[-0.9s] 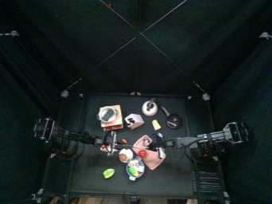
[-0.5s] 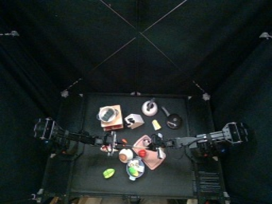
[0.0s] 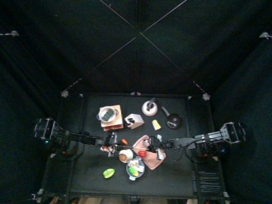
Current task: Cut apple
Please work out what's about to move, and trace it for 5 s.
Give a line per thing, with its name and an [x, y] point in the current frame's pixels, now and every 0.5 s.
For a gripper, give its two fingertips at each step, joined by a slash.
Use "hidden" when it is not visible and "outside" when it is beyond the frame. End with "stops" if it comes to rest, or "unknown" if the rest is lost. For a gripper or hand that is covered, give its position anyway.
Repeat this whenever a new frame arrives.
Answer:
left gripper: [128, 147]/[128, 148] [132, 149]/[131, 150] [131, 149]/[130, 151] [130, 149]/[129, 152] [132, 149]/[132, 151] stops

